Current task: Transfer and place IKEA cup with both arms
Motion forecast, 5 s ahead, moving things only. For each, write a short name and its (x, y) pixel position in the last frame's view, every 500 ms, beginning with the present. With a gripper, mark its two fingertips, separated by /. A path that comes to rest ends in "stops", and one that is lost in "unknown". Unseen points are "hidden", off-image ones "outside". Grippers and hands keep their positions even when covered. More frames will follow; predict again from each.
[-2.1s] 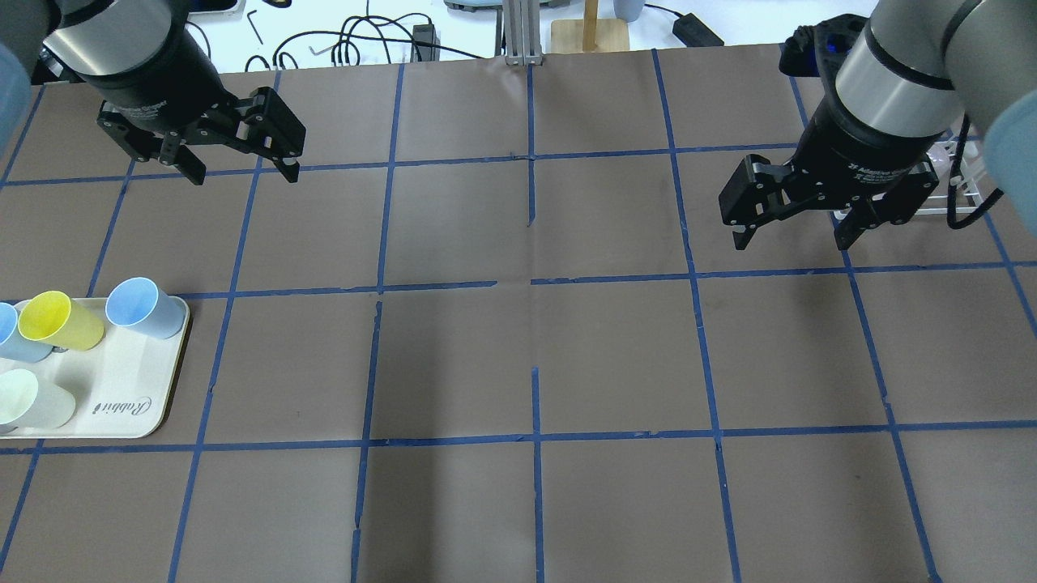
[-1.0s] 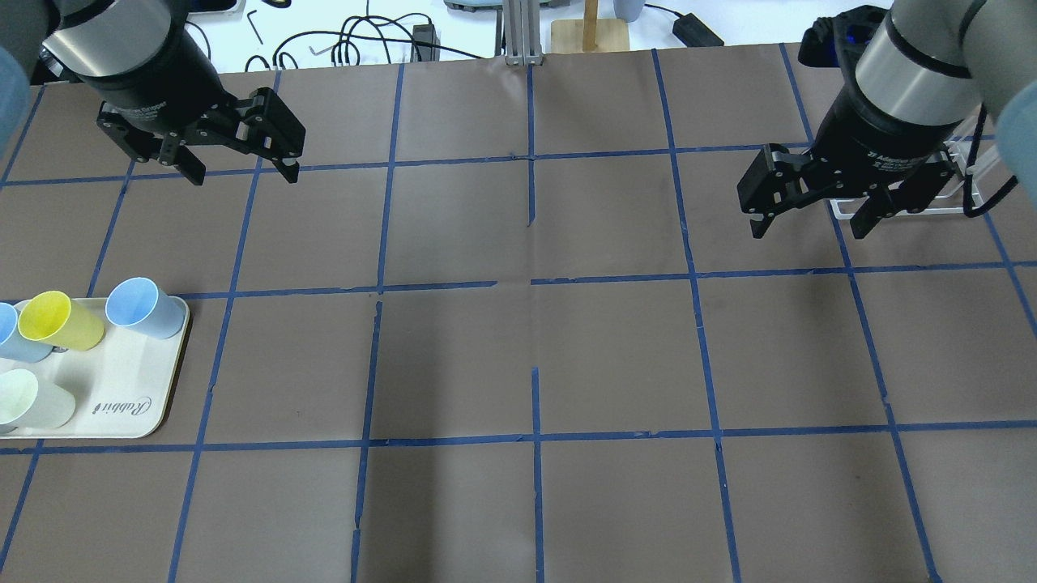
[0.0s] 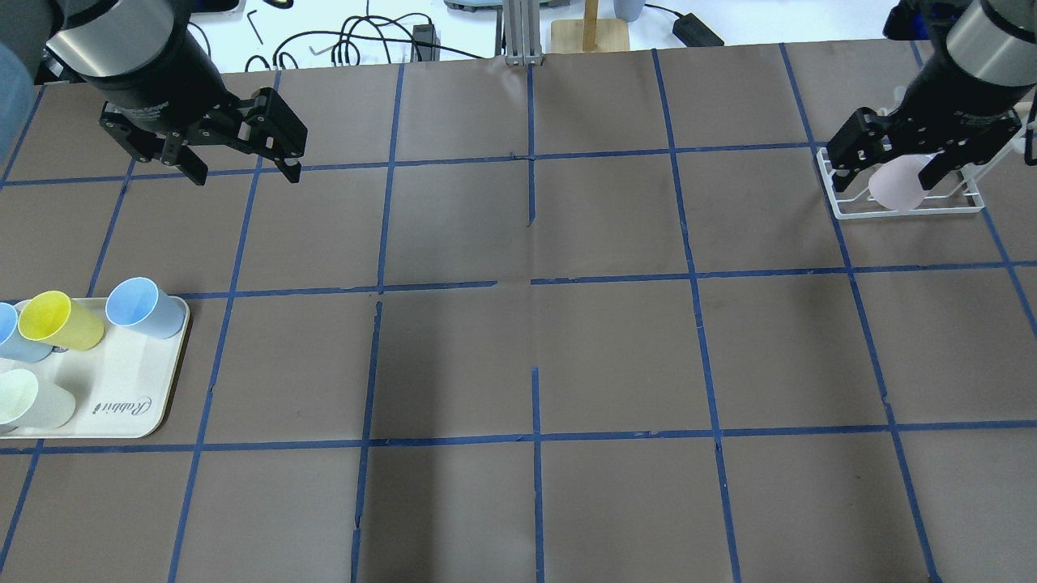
pale pink cup: (904, 181) (904, 181) (904, 181) (904, 181) (904, 181) (904, 181) (904, 181) (901, 183) (903, 182) (912, 175) (937, 161)
robot's right gripper: (864, 175)/(942, 168) (897, 175)/(965, 162) (901, 177)/(965, 160) (896, 181)/(956, 164) (892, 181)/(952, 164) (889, 177)/(948, 160) (886, 176)/(943, 159) (884, 173)/(931, 160) (889, 172)/(931, 160) (896, 164)/(938, 152) (925, 148)/(971, 135)

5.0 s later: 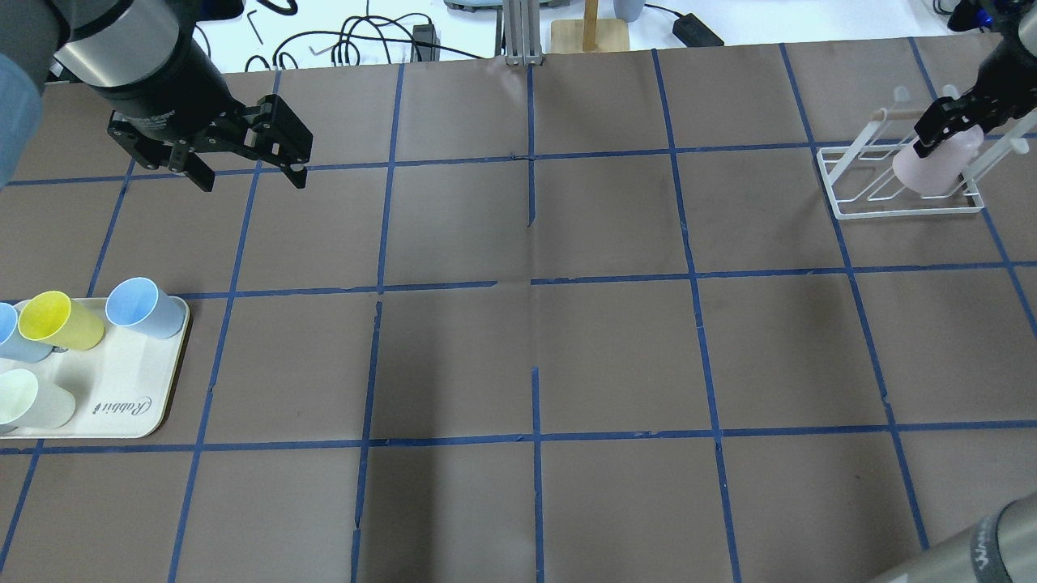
pale pink cup: (935, 162) (950, 149) (915, 142) (780, 141) (680, 104) (642, 109) (613, 121) (586, 131) stops
robot's left gripper: (206, 182)/(292, 179) (207, 182)/(293, 179) (224, 185)/(307, 177) (278, 229)/(346, 191) (396, 222)/(431, 146) (453, 138)/(447, 31) (479, 141)/(487, 66) (500, 140)/(524, 88) (509, 140)/(533, 89) (527, 145)/(553, 98) (537, 145)/(566, 105)
robot's right gripper: (923, 149)/(968, 136) (943, 136)/(991, 122) (904, 131)/(947, 119) (779, 122)/(805, 136) (679, 67)/(690, 108) (653, 85)/(654, 136) (615, 89)/(617, 145) (592, 96)/(595, 154) (590, 98)/(594, 157) stops

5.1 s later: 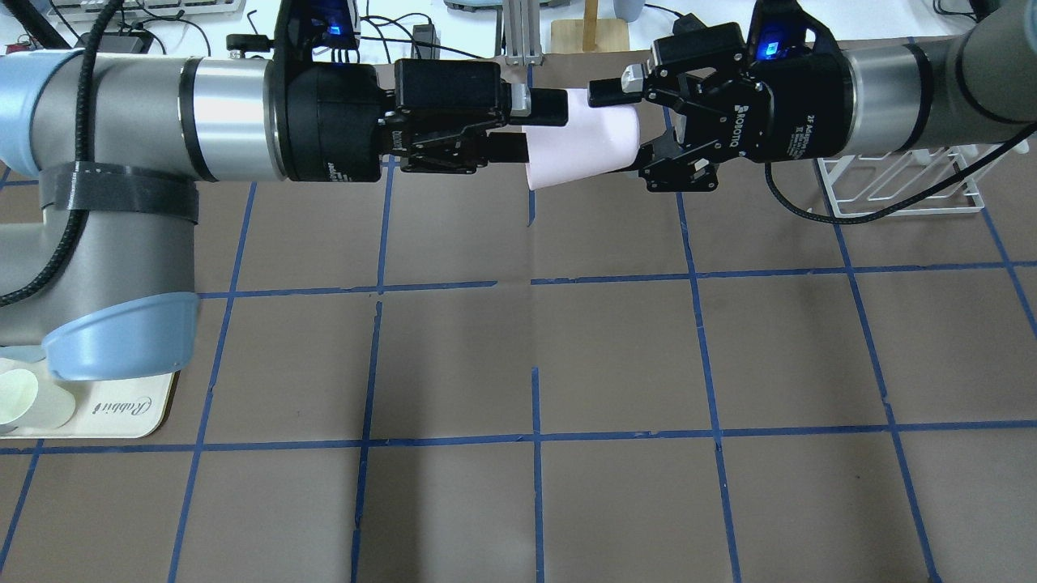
pale pink cup: (580, 138) (580, 138) (578, 138) (576, 138) (574, 138) (563, 137) (550, 135) (502, 132) (395, 160) (246, 232) (67, 322)
robot's left gripper: (538, 144)/(567, 105) (545, 136)/(570, 105) (553, 133)/(574, 109) (565, 140)/(574, 133) (568, 139)/(572, 135) (569, 137)/(572, 135) (568, 133)/(569, 132) (516, 114)/(518, 112) (391, 145)/(394, 144) (232, 226)/(235, 225) (80, 320)/(83, 320)
robot's right gripper: (584, 100)/(588, 161) (584, 99)/(588, 161) (584, 99)/(588, 160) (584, 99)/(588, 161) (582, 100)/(587, 162) (588, 87)/(592, 169) (612, 71)/(614, 164) (701, 90)/(700, 177) (732, 141)/(753, 207) (800, 209)/(867, 245) (807, 222)/(904, 240)

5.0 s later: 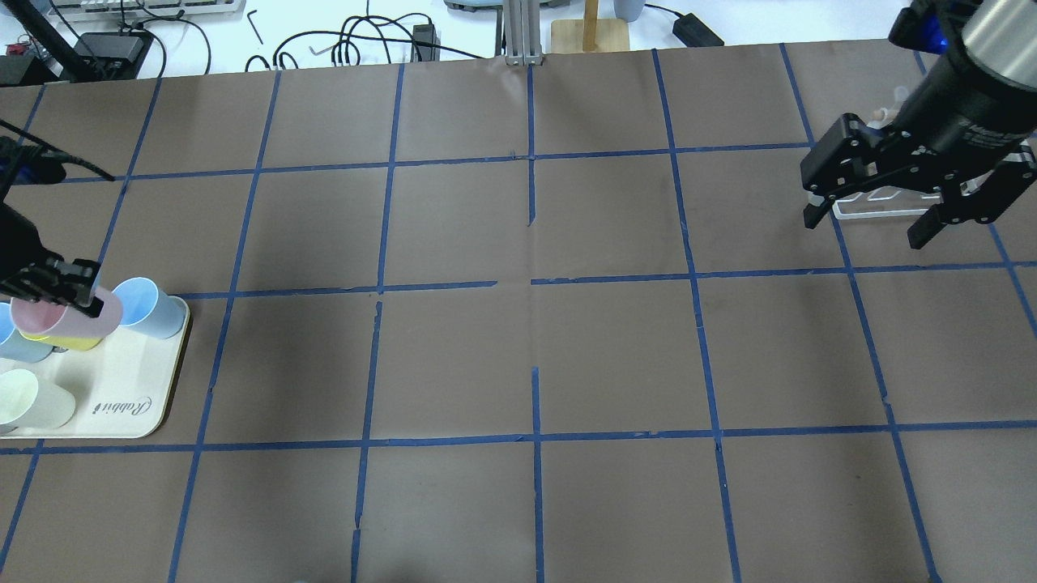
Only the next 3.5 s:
pale pink cup: (68, 314) (75, 372) (94, 377) (103, 376) stops
robot's left gripper: (85, 310)/(88, 310) (87, 376)/(90, 377) (109, 382)/(112, 382) (101, 376)/(120, 378) (49, 357)/(111, 363) (146, 281)/(225, 282) (207, 214)/(296, 208) (216, 178)/(303, 175)
robot's right gripper: (813, 223)/(909, 242) (756, 236)/(850, 249) (750, 248)/(842, 260) (759, 252)/(855, 260) (762, 232)/(859, 241) (762, 226)/(860, 235) stops

